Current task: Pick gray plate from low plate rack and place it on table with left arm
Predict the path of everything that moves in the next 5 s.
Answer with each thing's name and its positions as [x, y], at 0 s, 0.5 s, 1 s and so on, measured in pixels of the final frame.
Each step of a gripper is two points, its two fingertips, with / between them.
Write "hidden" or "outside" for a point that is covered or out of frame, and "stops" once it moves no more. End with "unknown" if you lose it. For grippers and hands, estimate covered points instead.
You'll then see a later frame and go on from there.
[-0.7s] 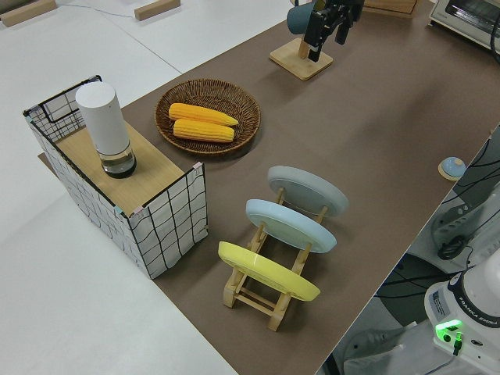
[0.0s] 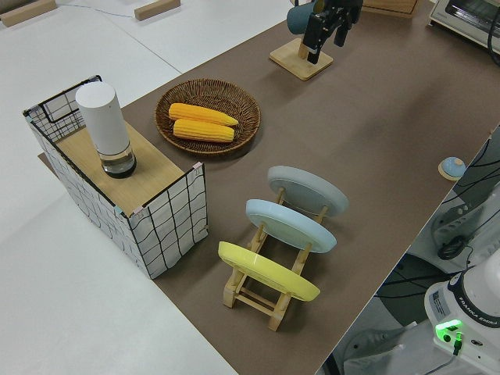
gray plate: [308, 191] [308, 191] [308, 191] [308, 191] [308, 191] [308, 191] [308, 190] [309, 188] [313, 176] [317, 162] [321, 148]
black robot gripper: [312, 63]/[338, 45] [302, 86]/[328, 71] [293, 109]/[317, 97] [288, 134]/[310, 123] [291, 162]/[310, 147] [294, 190]/[310, 172] [298, 196]/[309, 182] [303, 191]/[307, 185] [307, 178]/[310, 174] [311, 164]/[314, 160] [315, 149]/[318, 145]

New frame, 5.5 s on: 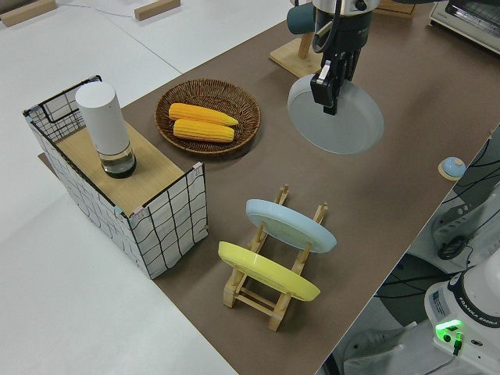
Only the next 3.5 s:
gray plate: [335, 114] [346, 99] [354, 88] [352, 98] [351, 108] [344, 118] [336, 129] [331, 135]
black robot gripper: [330, 114]/[333, 110] [338, 101]/[341, 97] [345, 91]/[348, 87] [343, 102]/[345, 98] [340, 113]/[343, 109] [334, 122]/[342, 110] [326, 131]/[342, 108] [310, 122]/[332, 97]

